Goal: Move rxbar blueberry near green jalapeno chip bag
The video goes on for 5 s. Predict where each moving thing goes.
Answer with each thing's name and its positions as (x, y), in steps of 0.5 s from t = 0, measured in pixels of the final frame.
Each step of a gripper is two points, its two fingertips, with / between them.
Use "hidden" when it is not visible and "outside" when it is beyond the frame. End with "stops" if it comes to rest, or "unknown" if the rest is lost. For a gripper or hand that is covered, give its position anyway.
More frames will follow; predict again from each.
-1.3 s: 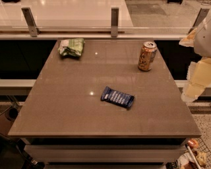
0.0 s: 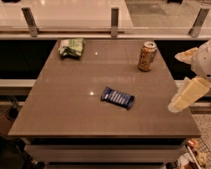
robot gripper with yellow fingers: (175, 56)/(170, 109) (165, 67)/(155, 113) (155, 76)/(141, 116) (147, 79)/(132, 118) (140, 79)/(124, 119) (133, 79)/(118, 117) (127, 82)/(115, 111) (120, 85)/(111, 105) (117, 87)/(110, 101) (116, 88)/(110, 99) (115, 87)/(110, 97)

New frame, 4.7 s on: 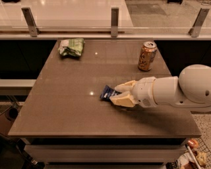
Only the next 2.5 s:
dark blue rxbar blueberry bar: (117, 97) (117, 94) (116, 84) (113, 68) (109, 50) (110, 66)
robot gripper with yellow fingers: (115, 88)/(110, 98) (115, 86)/(110, 96) (114, 75)/(109, 85) (112, 59)/(107, 68) (107, 41)/(102, 49) (101, 28)/(98, 33)

